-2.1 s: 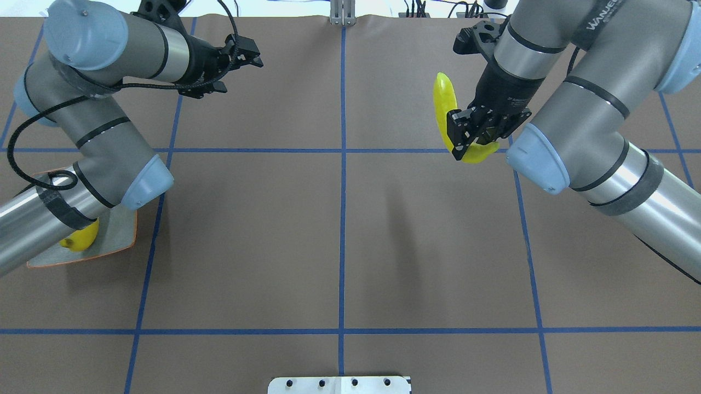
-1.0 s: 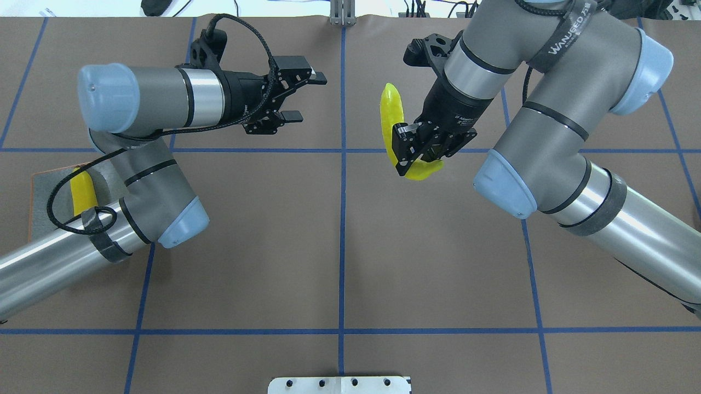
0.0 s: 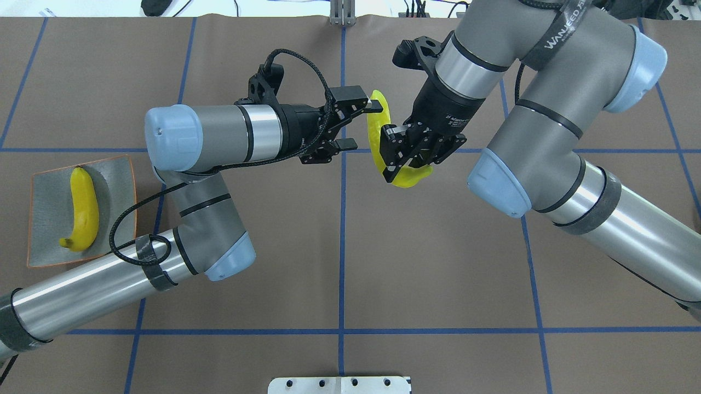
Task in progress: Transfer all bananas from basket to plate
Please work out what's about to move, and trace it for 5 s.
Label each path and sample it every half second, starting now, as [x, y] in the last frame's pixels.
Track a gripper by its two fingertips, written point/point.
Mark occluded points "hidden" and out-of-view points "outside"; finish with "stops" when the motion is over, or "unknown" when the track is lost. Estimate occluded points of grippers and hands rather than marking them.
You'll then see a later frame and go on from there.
bright greenish-yellow banana: [389, 146] [389, 147] [390, 148] [390, 150] [389, 151] [379, 148] [352, 135] [322, 121] [212, 85] [136, 111] [98, 137]
robot's left gripper: [359, 143]/[382, 109] [367, 147]/[392, 115] [374, 154]/[397, 126] [386, 153]/[397, 140] [385, 155]/[396, 142] [381, 156]/[392, 144] [363, 157]/[374, 147] [313, 122]/[323, 111] [216, 92]/[225, 81] [137, 114]/[147, 106] [97, 140]/[108, 133]
robot's right gripper: [389, 180]/[407, 179] [389, 182]/[407, 181] [390, 182]/[408, 181] [391, 183]/[409, 182] [384, 179]/[423, 177] [387, 170]/[431, 171] [402, 142]/[447, 149] [445, 106]/[490, 112] [485, 96]/[530, 94] [510, 96]/[553, 90] [516, 97]/[559, 92]

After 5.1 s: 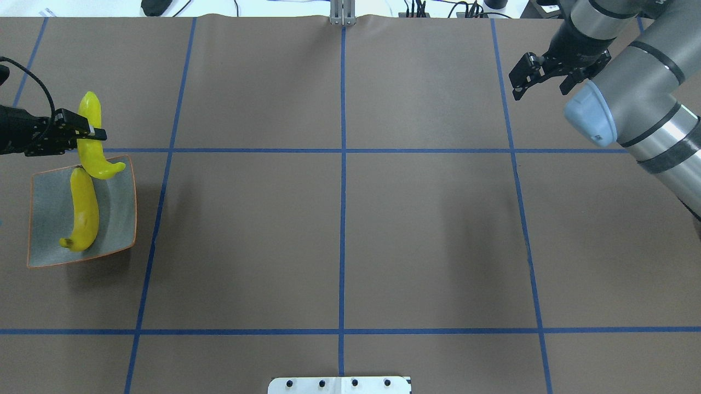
bright greenish-yellow banana: [93, 141] [102, 162] [105, 177] [101, 190] [100, 200] stops
robot's left gripper: [95, 143]/[106, 136] [105, 165]/[115, 159] [106, 179]/[117, 173] [102, 184]/[116, 177] [94, 185]/[121, 172] [74, 151]/[99, 133] [63, 113]/[89, 90] [68, 109]/[94, 86] [74, 110]/[101, 87] [81, 111]/[107, 90] [83, 110]/[109, 89]
robot's right gripper: [516, 98]/[559, 92] [519, 101]/[562, 96] [520, 102]/[563, 97] [520, 103]/[562, 98] [521, 101]/[563, 96] [540, 97]/[583, 92] [639, 103]/[681, 92] outside outside outside outside

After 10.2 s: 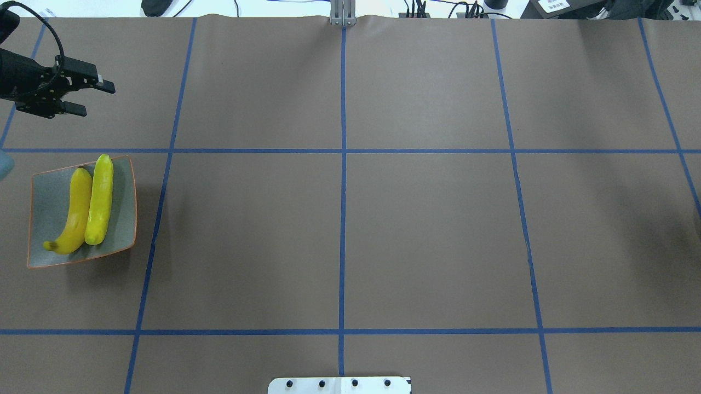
dark-tipped yellow banana: hidden hidden hidden [430, 113] [396, 144] [372, 158] [364, 159] stops
robot's left gripper: [87, 110]/[114, 90] [108, 93]/[135, 72] [205, 80]/[229, 51] [272, 88]/[291, 54] [320, 116]/[340, 84] [333, 131]/[354, 100] [338, 140]/[359, 111] [343, 156]/[365, 128] [350, 163]/[371, 136] [358, 159]/[371, 144] [359, 159]/[368, 148]
robot's right gripper: outside [566, 97]/[582, 92] [466, 126]/[483, 124] [424, 151]/[441, 150] [394, 183]/[411, 182] [367, 202]/[385, 200] [358, 199]/[375, 198] [355, 198]/[373, 197] [355, 198]/[373, 197] [355, 199]/[373, 198] [350, 198]/[380, 199]

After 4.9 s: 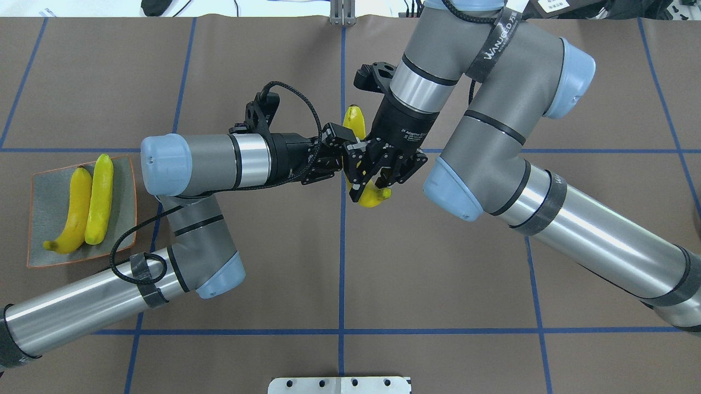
dark-tipped yellow banana: [360, 159] [360, 159] [353, 162] [346, 166] [302, 147] [207, 128] [139, 146] [108, 162] [110, 172] [111, 180] [111, 188]
robot's left gripper: [358, 159]/[368, 148] [358, 159]/[367, 149] [351, 163]/[359, 153] [343, 168]/[352, 158] [309, 148]/[317, 139] [210, 133]/[217, 124] [133, 152]/[140, 143] [110, 165]/[117, 158] [110, 174]/[118, 167] [118, 184]/[127, 178] [115, 191]/[123, 185]
robot's right gripper: [351, 198]/[379, 199] [343, 192]/[390, 196] [349, 173]/[397, 179] [358, 149]/[406, 159] [417, 105]/[464, 121] [478, 95]/[524, 109] [493, 104]/[540, 114] [506, 105]/[553, 114] [507, 107]/[554, 114] stops

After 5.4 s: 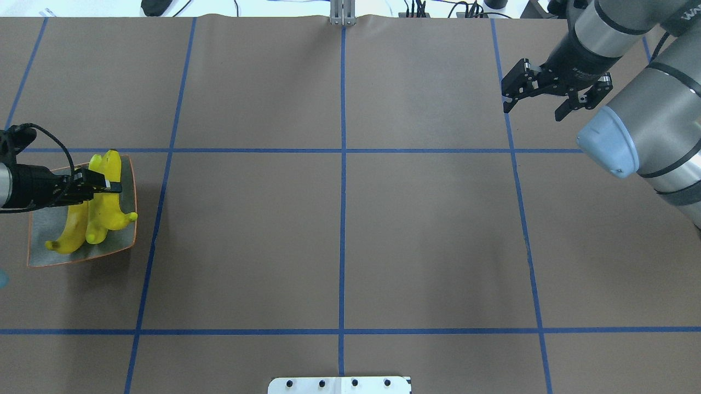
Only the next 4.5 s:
robot's left gripper: [112, 193]/[121, 188] [106, 197]/[123, 187] [78, 183]/[100, 166] [47, 140]/[67, 118] [27, 120]/[49, 99] [25, 116]/[48, 96] [29, 113]/[53, 93] [44, 108]/[68, 89] [59, 109]/[83, 91] [60, 109]/[85, 91]
robot's right gripper: [506, 110]/[554, 117] [508, 108]/[555, 115] [515, 104]/[562, 111] [553, 101]/[601, 105] [661, 112]/outside outside outside outside outside outside

